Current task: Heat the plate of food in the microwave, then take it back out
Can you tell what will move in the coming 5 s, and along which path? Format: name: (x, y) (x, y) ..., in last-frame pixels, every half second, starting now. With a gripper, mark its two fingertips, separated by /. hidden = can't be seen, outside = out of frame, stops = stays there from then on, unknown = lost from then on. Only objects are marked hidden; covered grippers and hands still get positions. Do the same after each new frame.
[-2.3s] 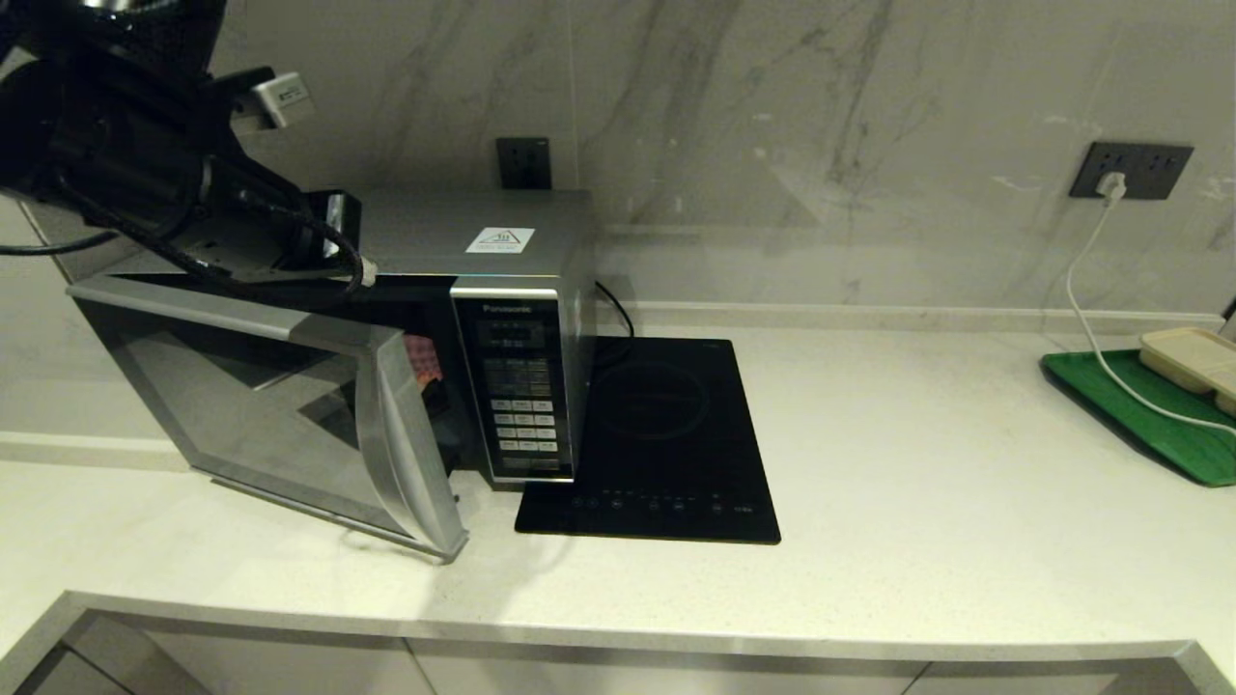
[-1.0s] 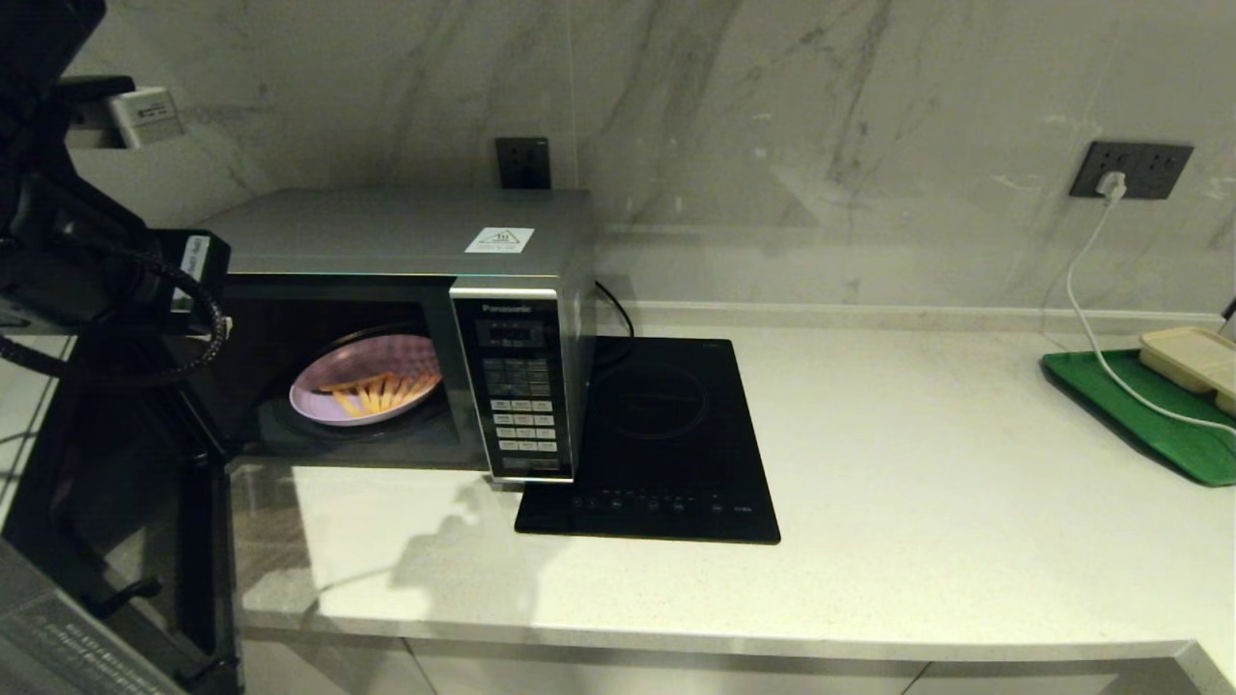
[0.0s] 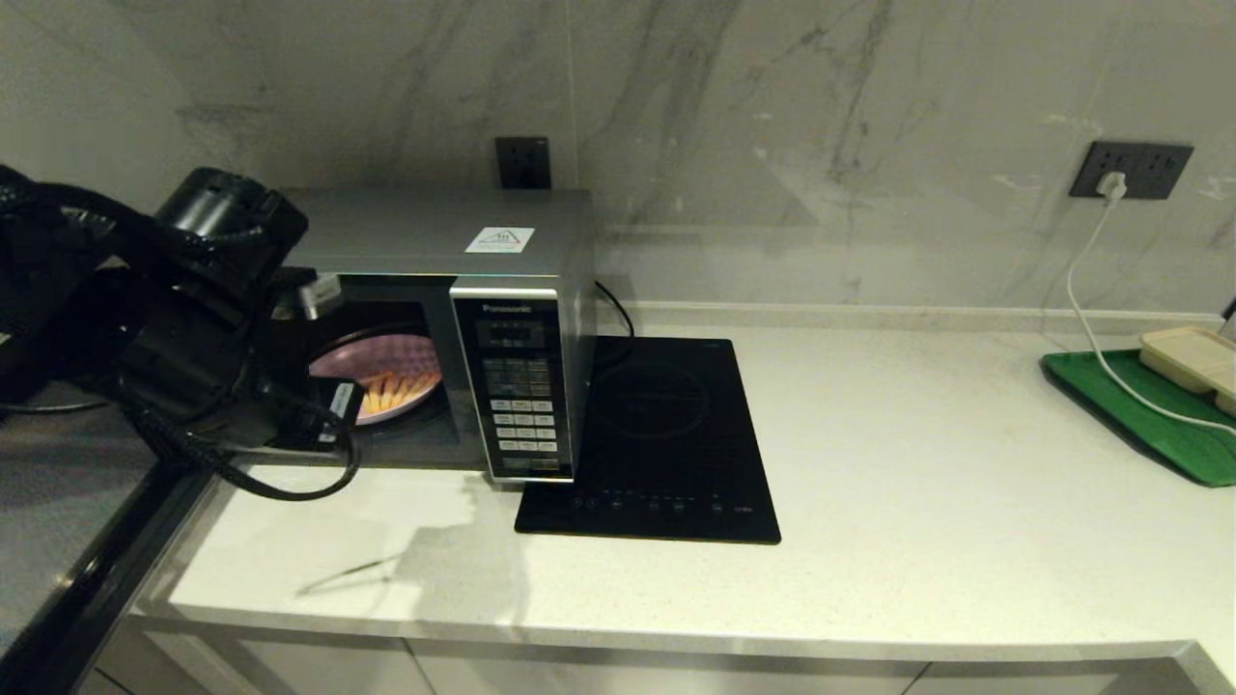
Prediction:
robot's left gripper: (336, 440)/(339, 440) (310, 427)/(312, 427) (299, 461)/(315, 441) (300, 471)/(328, 402) (323, 460)/(347, 383) (324, 469)/(346, 389) (324, 486)/(348, 405) (329, 479)/(349, 416) (340, 442)/(341, 438) (346, 433)/(347, 430) (336, 431)/(338, 427)

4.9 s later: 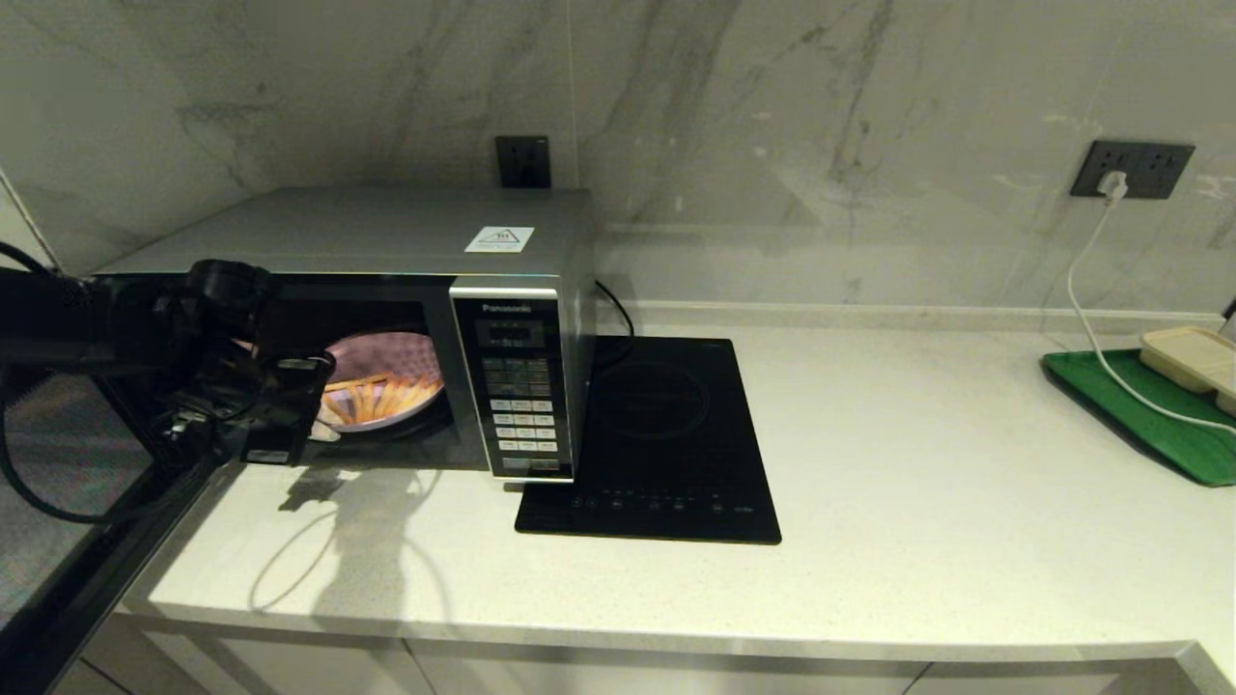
purple plate of fries: (367, 382) (357, 397) (364, 423) (396, 468) (428, 513) (523, 554) (635, 567) (683, 550) (682, 523) (681, 505) (682, 508)
robot's left gripper: (340, 429)/(342, 425) (319, 444)/(321, 440) (292, 477)/(294, 472) (263, 533)/(265, 527) (308, 598)/(312, 591) (416, 646)/(421, 640) (559, 581)/(564, 577) (604, 584)/(608, 581) (619, 550)/(623, 547) (609, 541)/(612, 538) (590, 530)/(611, 510)

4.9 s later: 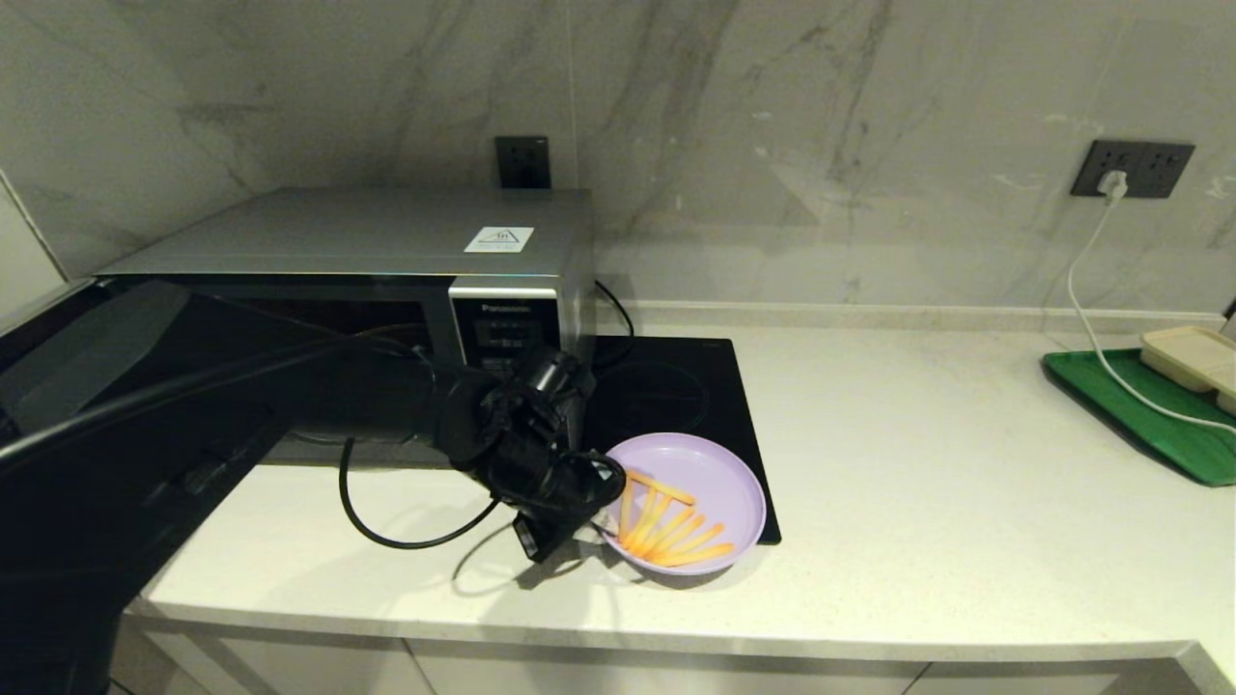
microwave door: (52, 486) (52, 486) (52, 486) (52, 486) (52, 486) (52, 486) (52, 486) (52, 486) (52, 486) (86, 502) (151, 483)
robot's left gripper: (604, 534)/(611, 527) (576, 538)/(622, 495) (508, 525)/(579, 453) (358, 574)/(413, 511) (195, 505)/(197, 502) (71, 414)/(75, 412) outside outside outside outside (168, 372)/(171, 370)

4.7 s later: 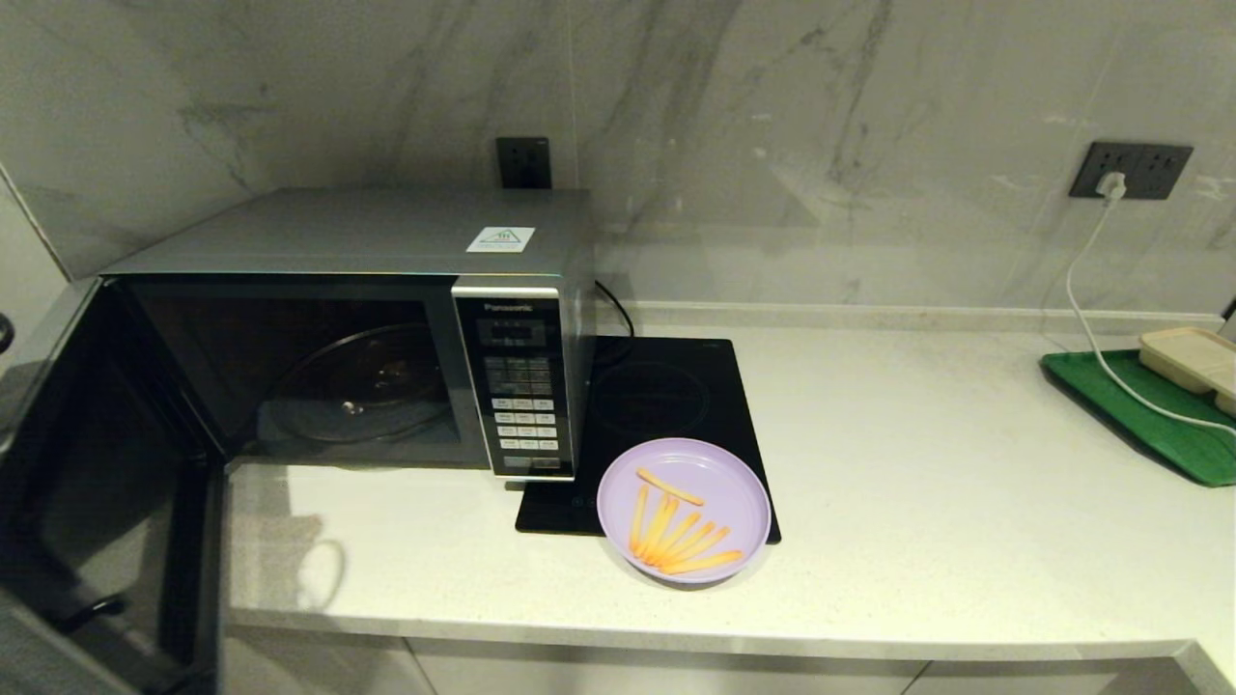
microwave door: (106, 510) (173, 470) (240, 430) (286, 397) (292, 384) stops
robot's left gripper: (1, 397)/(5, 394) (219, 370)/(222, 368) (340, 398)/(342, 396) (390, 379)/(392, 377) (441, 358)/(442, 356) (445, 350)/(447, 349) (343, 404)/(345, 402) (124, 395)/(129, 393) outside outside outside

